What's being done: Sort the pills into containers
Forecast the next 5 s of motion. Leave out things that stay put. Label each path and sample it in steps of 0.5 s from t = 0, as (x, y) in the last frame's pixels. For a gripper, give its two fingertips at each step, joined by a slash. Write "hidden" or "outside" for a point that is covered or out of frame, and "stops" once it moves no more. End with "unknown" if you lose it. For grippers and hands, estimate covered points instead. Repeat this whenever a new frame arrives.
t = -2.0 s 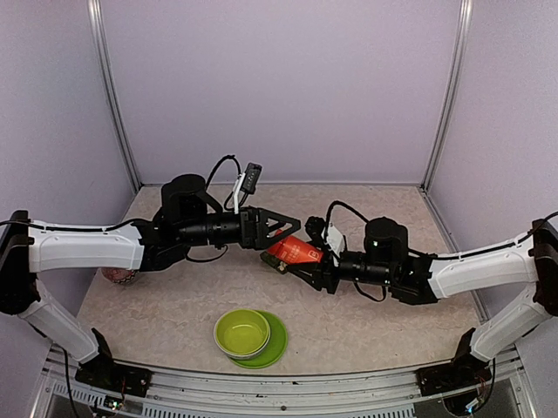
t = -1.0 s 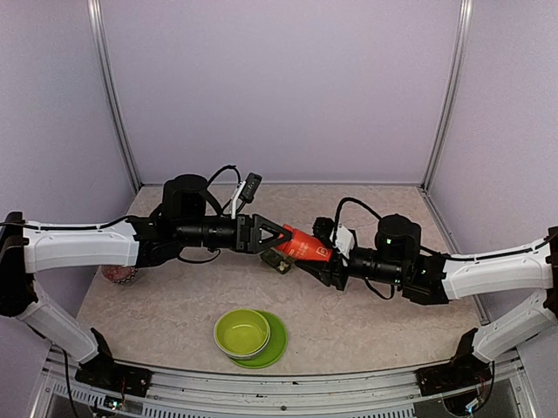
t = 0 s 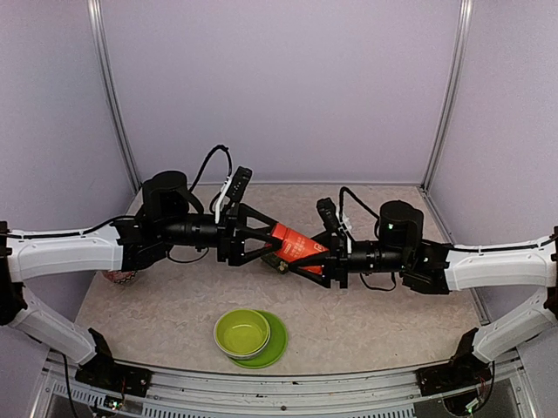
red pill bottle: (299, 247) (303, 239) (308, 231) (302, 232) (290, 240) (288, 241) (295, 236) (296, 238) (295, 244) (304, 239) (305, 239)
robot's left gripper: (278, 226)/(280, 244) (276, 217)/(285, 220) (282, 224)/(293, 216) (282, 221)/(294, 213) (282, 222)/(294, 215) (283, 220)/(294, 215) (280, 219)/(290, 213) (280, 222)/(290, 216) (278, 226)/(291, 219) (279, 228)/(289, 221) (285, 232)/(292, 226)
robot's right gripper: (290, 266)/(294, 250) (296, 256)/(303, 238) (299, 244)/(310, 228) (289, 248)/(300, 233) (278, 258)/(287, 241) (275, 264)/(283, 246) (288, 251)/(300, 233) (286, 256)/(297, 238) (289, 260)/(299, 240) (297, 256)/(308, 236) (297, 256)/(308, 236)

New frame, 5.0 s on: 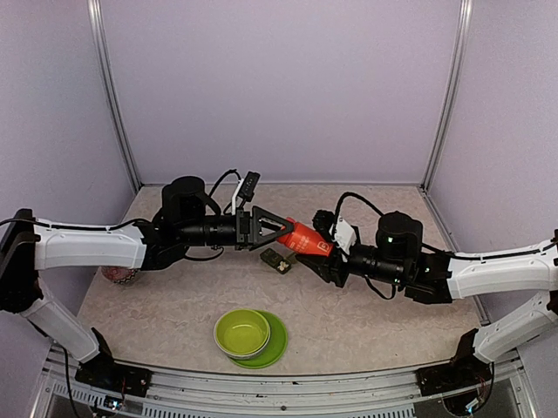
red pill bottle: (305, 239) (305, 238) (303, 240) (287, 234) (250, 223) (223, 225) (215, 224) (212, 222) stops
robot's left gripper: (285, 232)/(292, 226) (286, 227)/(291, 225) (285, 229)/(288, 230) (267, 223)/(272, 223) (230, 212)/(243, 211) (202, 216)/(218, 216) (197, 212)/(213, 213) (199, 209)/(215, 211) (200, 213)/(216, 215) (193, 206)/(223, 210) (225, 204)/(254, 211)
robot's right gripper: (297, 256)/(308, 236) (296, 255)/(307, 236) (293, 260)/(302, 243) (290, 268)/(310, 236) (305, 251)/(330, 223) (308, 251)/(335, 226) (307, 254)/(334, 230) (309, 256)/(337, 232) (310, 257)/(337, 233) (305, 262)/(332, 239) (289, 256)/(314, 239)

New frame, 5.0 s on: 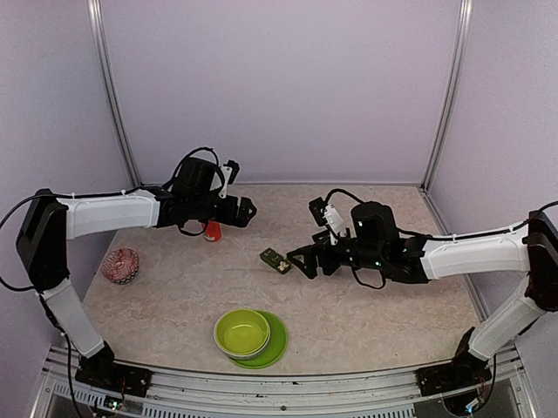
robot's left gripper: (225, 204)/(254, 211) (245, 232)/(269, 240) (253, 246)/(273, 252) (253, 252)/(271, 258) (255, 252)/(271, 257) (256, 252)/(271, 256) (259, 253)/(271, 256) stops
robot's right gripper: (289, 256)/(314, 239) (285, 252)/(308, 244) (283, 255)/(307, 252) (282, 254)/(306, 255) (282, 254)/(306, 256) (276, 249)/(298, 253) (276, 249)/(295, 252) (273, 245)/(288, 248) (273, 254)/(282, 256) (275, 249)/(287, 250) (280, 249)/(298, 251)

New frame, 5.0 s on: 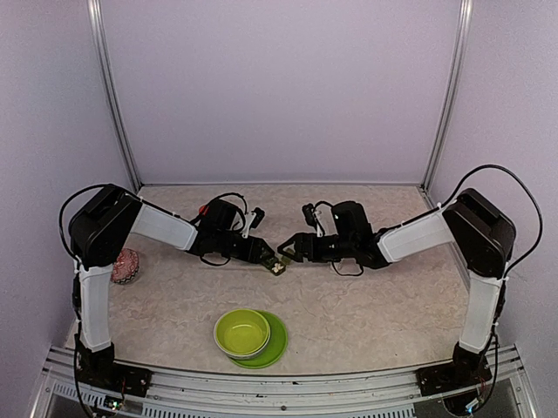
robot's right gripper: (280, 249)/(298, 251) (275, 254)/(291, 254) (273, 256)/(284, 256) (271, 264)/(279, 264) (265, 266)/(273, 266) (265, 267)/(272, 267) (264, 269)/(272, 267) (264, 271)/(272, 269) (265, 270)/(274, 268) (277, 263)/(289, 264) (282, 272)/(295, 277)

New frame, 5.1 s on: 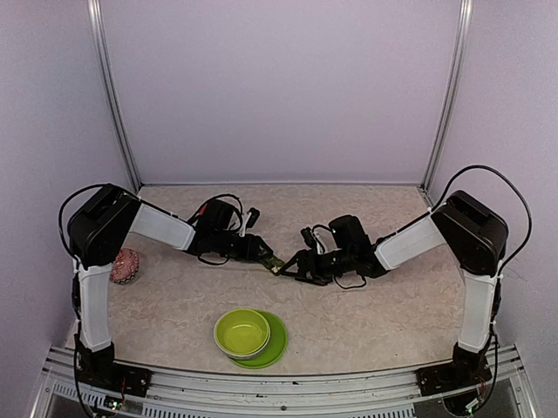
dark green pill organizer: (271, 263) (275, 265) (277, 267) (278, 267) (278, 267) (279, 268) (282, 270) (282, 270) (282, 273) stops
robot's left gripper: (260, 254)/(271, 254) (260, 263)/(272, 262) (261, 270)/(273, 268) (251, 262)/(270, 273) (256, 260)/(265, 286) (266, 256)/(269, 280) (277, 262)/(278, 285) (278, 260)/(279, 283) (281, 267)/(282, 282) (276, 269)/(279, 284) (282, 257)/(287, 278)
robot's right gripper: (281, 272)/(295, 277) (280, 269)/(295, 275) (286, 264)/(302, 271) (287, 262)/(303, 268) (289, 264)/(305, 268) (291, 266)/(307, 269) (292, 268)/(307, 271) (295, 268)/(309, 271) (296, 267)/(311, 270) (298, 266)/(312, 271) (296, 262)/(308, 269)

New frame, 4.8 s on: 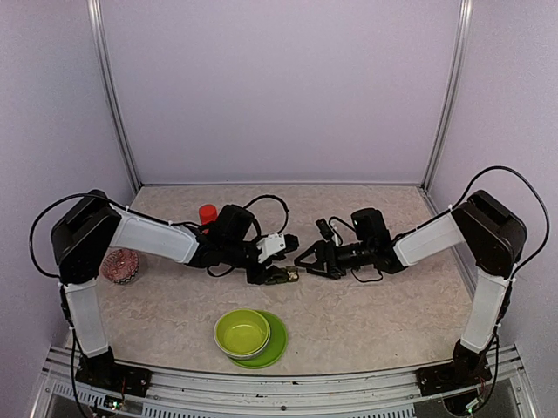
robot's left gripper: (283, 259)/(286, 276) (278, 263)/(282, 284) (279, 267)/(282, 286) (280, 271)/(282, 285) (280, 272)/(282, 286) (281, 273)/(283, 287) (282, 273)/(285, 287) (283, 266)/(286, 280) stops
robot's right gripper: (296, 262)/(308, 269) (297, 261)/(308, 268) (297, 261)/(308, 268) (298, 263)/(310, 270) (300, 262)/(312, 270) (299, 267)/(311, 276) (296, 267)/(305, 277) (292, 267)/(298, 276) (293, 270)/(296, 275) stops

